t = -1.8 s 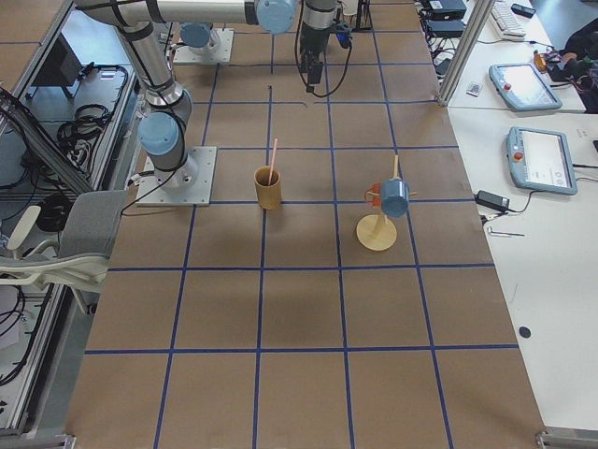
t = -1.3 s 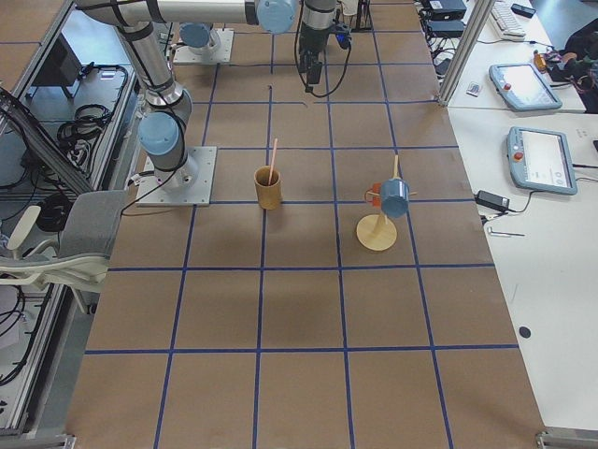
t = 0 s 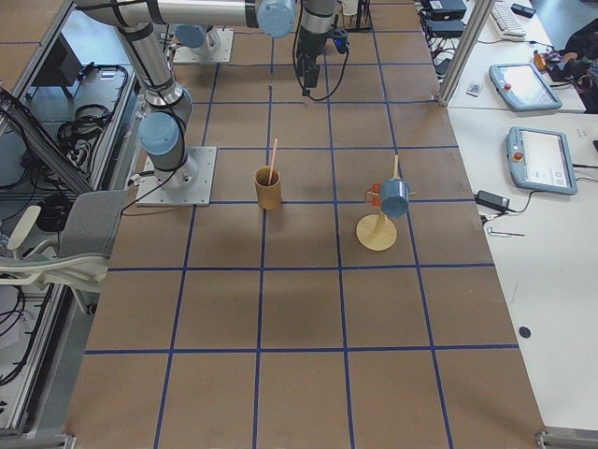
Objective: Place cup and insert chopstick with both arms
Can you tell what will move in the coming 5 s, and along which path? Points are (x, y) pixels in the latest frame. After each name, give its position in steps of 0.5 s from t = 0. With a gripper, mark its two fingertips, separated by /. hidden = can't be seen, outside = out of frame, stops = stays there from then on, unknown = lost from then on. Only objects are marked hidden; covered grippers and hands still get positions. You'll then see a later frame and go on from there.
pink chopstick: (272, 169) (272, 169) (272, 169) (272, 169) (272, 169) (272, 169) (272, 169) (273, 169) (275, 167) (277, 158) (278, 143)
light blue cup: hidden hidden hidden hidden (320, 35) (322, 36) (323, 37) (328, 48) (333, 66) (336, 79) (338, 87)
left gripper: (306, 96)/(306, 91) (301, 114)/(301, 108) (297, 131)/(296, 126) (292, 149)/(291, 143) (281, 156)/(280, 151) (275, 155)/(274, 150) (270, 152)/(270, 147) (270, 150)/(270, 147) (272, 146)/(272, 144) (273, 134)/(273, 132) (275, 115)/(275, 113)
right gripper: outside outside outside (321, 25)/(321, 22) (321, 27)/(321, 23) (322, 28)/(322, 24) (323, 30)/(323, 26) (327, 41)/(327, 37) (331, 59)/(331, 55) (335, 71)/(335, 67) (337, 77)/(337, 73)

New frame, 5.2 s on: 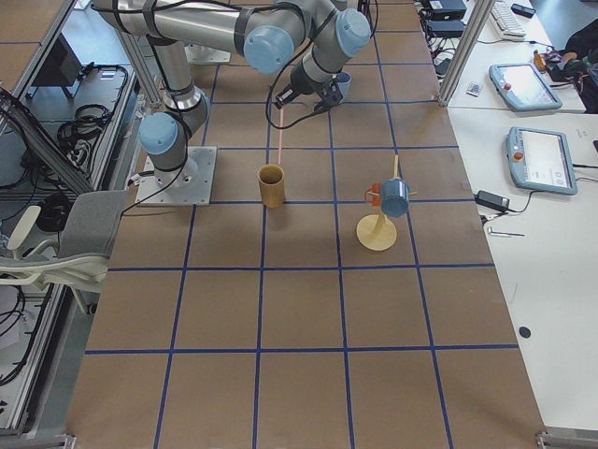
pink chopstick: (280, 134) (301, 106) (321, 78) (342, 51) (344, 57) (343, 65) (341, 71) (343, 75) (345, 80) stops
left gripper: (278, 105)/(278, 103) (298, 78)/(298, 76) (318, 52)/(318, 50) (339, 25)/(339, 23) (343, 31)/(343, 29) (343, 40)/(343, 37) (341, 48)/(341, 45) (338, 61)/(338, 57) (336, 74)/(336, 69) (329, 82)/(329, 78) (318, 87)/(318, 83)

